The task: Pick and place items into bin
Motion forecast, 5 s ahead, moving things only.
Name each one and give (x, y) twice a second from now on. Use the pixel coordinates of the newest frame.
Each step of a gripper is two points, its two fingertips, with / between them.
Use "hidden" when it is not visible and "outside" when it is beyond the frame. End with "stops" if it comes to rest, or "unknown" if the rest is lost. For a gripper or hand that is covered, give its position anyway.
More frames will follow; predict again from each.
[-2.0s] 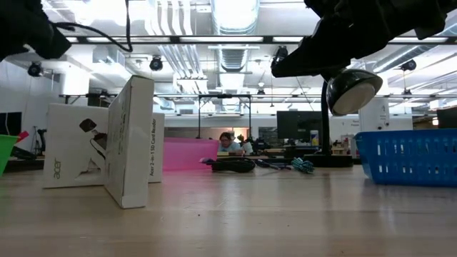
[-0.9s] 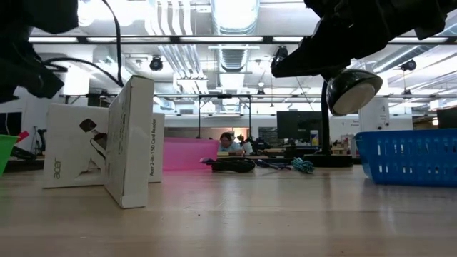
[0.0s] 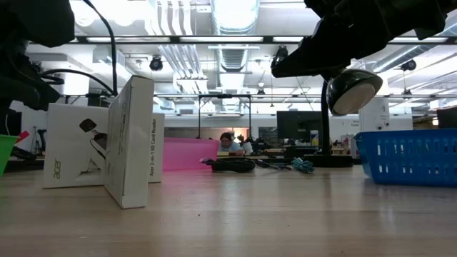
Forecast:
robot's left gripper: outside outside outside outside outside outside outside (50, 89)/(48, 70) outside outside outside

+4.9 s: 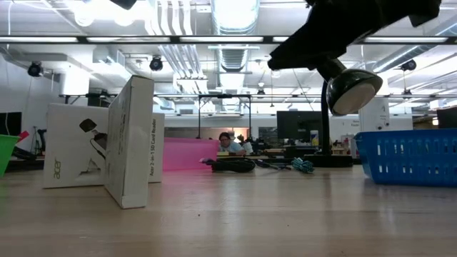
robot's left gripper: outside (162, 3)/outside (161, 7)/outside (160, 11)/(147, 1) (157, 19)/(144, 11) (158, 24)/(146, 17) (158, 24)/(146, 17) (158, 25)/(146, 17) (157, 28)/(145, 21) stops
robot's right gripper: (270, 59)/(267, 67) (292, 26)/(292, 48) outside outside outside outside outside outside outside outside outside

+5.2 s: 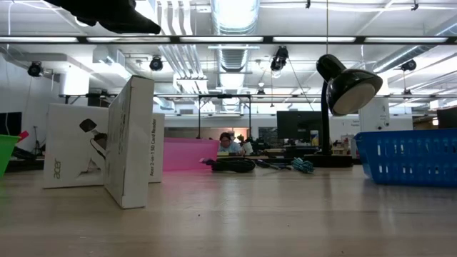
pink wall charger: hidden hidden hidden (430, 57) (363, 33) (303, 50) (246, 8) (214, 1) hidden hidden hidden
robot's left gripper: (157, 28)/(145, 22) (157, 28)/(145, 22) (157, 28)/(145, 22) (158, 25)/(146, 18) (159, 22)/(148, 14) (159, 23)/(148, 14) (159, 23)/(149, 11) outside (178, 23)/(163, 5) (192, 35)/(175, 13) (201, 9)/outside
robot's right gripper: outside outside outside (452, 69)/(427, 72) (355, 59)/(354, 60) (297, 59)/(295, 58) (241, 22)/(243, 13) outside outside outside outside

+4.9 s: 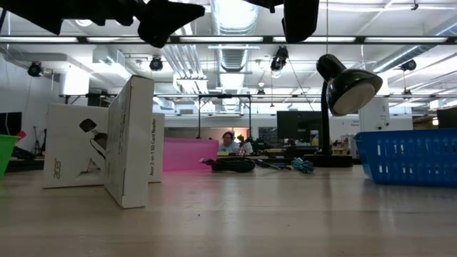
robot's left gripper: (199, 9)/outside (203, 0)/outside outside outside outside outside outside outside outside outside outside
robot's right gripper: outside outside outside outside outside outside outside outside (219, 16)/outside (259, 39)/(254, 33) outside/(290, 8)

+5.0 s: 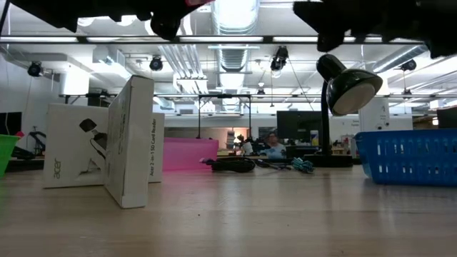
pink wall charger: (199, 0) (195, 27) (179, 56) (128, 73) (70, 79) (32, 83) hidden hidden hidden hidden hidden
robot's left gripper: outside (205, 36)/(202, 25) (186, 68)/(185, 56) (130, 81)/(132, 70) (60, 94)/(65, 87) outside/(5, 84) outside outside outside outside outside
robot's right gripper: outside/(290, 8) (301, 14)/(295, 25) (295, 14)/(292, 25) (294, 16)/(292, 27) (295, 16)/(292, 27) (294, 17)/(292, 28) (294, 20)/(291, 30) stops

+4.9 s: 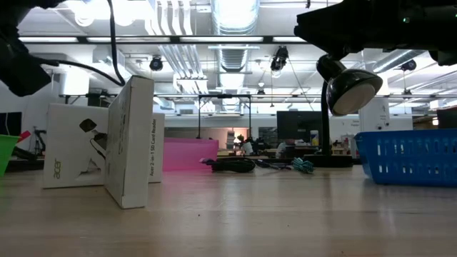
robot's left gripper: outside outside outside outside outside (108, 48)/(100, 27) (178, 5)/outside (178, 29)/(180, 27) (178, 24)/(180, 24) (178, 25)/(180, 25) (173, 32)/(156, 36)
robot's right gripper: (294, 22)/(291, 31) (294, 23)/(291, 32) (294, 24)/(291, 33) (292, 28)/(291, 36) (292, 25)/(290, 34) (292, 25)/(290, 34) (291, 27)/(290, 35) (291, 30)/(290, 34) (288, 36)/(288, 38) (279, 14)/(273, 24) (274, 22)/(268, 32)

